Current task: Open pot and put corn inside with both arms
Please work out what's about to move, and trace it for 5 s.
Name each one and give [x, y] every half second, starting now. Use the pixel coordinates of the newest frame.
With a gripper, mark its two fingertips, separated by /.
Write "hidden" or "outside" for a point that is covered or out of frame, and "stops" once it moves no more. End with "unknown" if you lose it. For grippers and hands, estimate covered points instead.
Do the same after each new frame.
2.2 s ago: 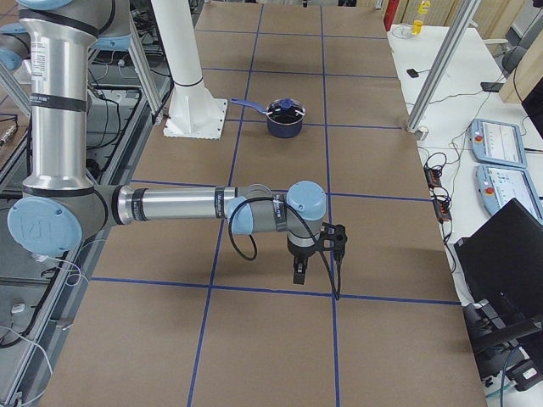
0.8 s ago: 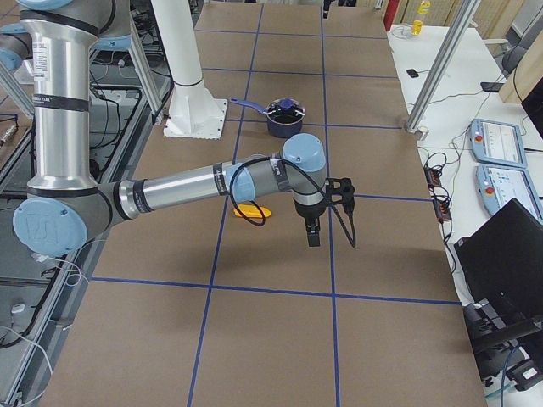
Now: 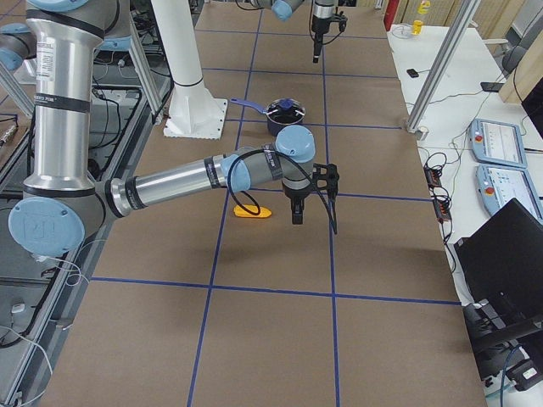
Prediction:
glass pot lid with blue knob: [286, 109] [286, 109] [286, 109] [286, 109] [286, 109] [286, 109] [287, 107] [292, 98] [300, 87] [308, 77] [315, 67]
left gripper: [297, 224]/[297, 220] [288, 212]/[288, 208] [279, 201]/[280, 197] [272, 193]/[273, 189] [271, 194]/[271, 190] [269, 195]/[270, 191] [266, 197]/[267, 193] [263, 204]/[263, 200] [258, 210]/[259, 206] [254, 214]/[254, 208] [249, 217]/[250, 210]
right gripper: [315, 63]/[316, 60] [306, 78]/[307, 75] [297, 92]/[298, 89] [290, 104]/[291, 100] [288, 105]/[288, 101] [286, 106]/[286, 102] [286, 104]/[286, 100] [291, 95]/[292, 91] [299, 84]/[299, 80] [306, 74]/[307, 71] [313, 65]/[314, 61]

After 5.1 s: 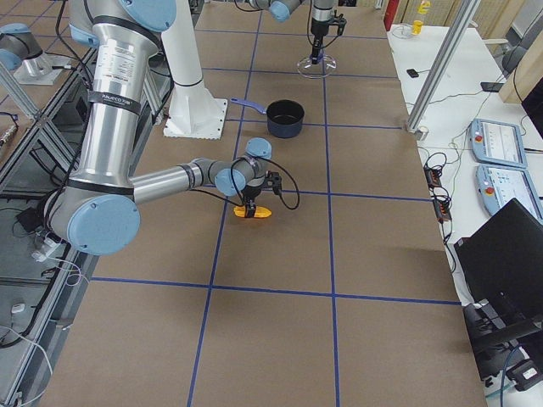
glass pot lid with blue knob: [316, 66] [317, 64] [317, 61] [315, 59] [313, 58] hidden hidden hidden hidden hidden [302, 58]
yellow corn cob: [252, 211] [253, 206] [258, 190] [272, 153] [286, 117] [289, 103] [286, 103] [285, 113] [285, 121] stops
left gripper: [249, 217]/[249, 210] [250, 211]/[250, 205] [256, 195]/[255, 188] [270, 159]/[269, 152] [284, 122]/[283, 116] [288, 109]/[287, 103] [285, 109]/[285, 103] [286, 110]/[286, 104] [287, 113]/[287, 108] [312, 139]/[311, 135] [323, 169]/[322, 165]
right gripper: [314, 64]/[315, 60] [315, 62]/[315, 58] [315, 60]/[315, 56] [314, 58]/[314, 54] [312, 56]/[312, 52] [309, 54]/[309, 51] [305, 53]/[306, 50] [304, 53]/[305, 49] [303, 50]/[304, 47] [313, 30]/[313, 27] [316, 16]/[317, 14]

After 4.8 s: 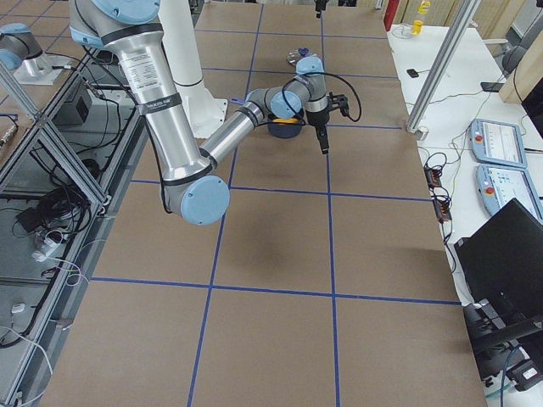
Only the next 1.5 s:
left gripper: [326, 153]/[325, 150] [318, 190]/[318, 186] [311, 227]/[312, 223] [294, 257]/[295, 253]
right gripper: [318, 18]/[318, 15] [314, 15]/[314, 12] [310, 12]/[310, 9] [309, 10]/[310, 8]

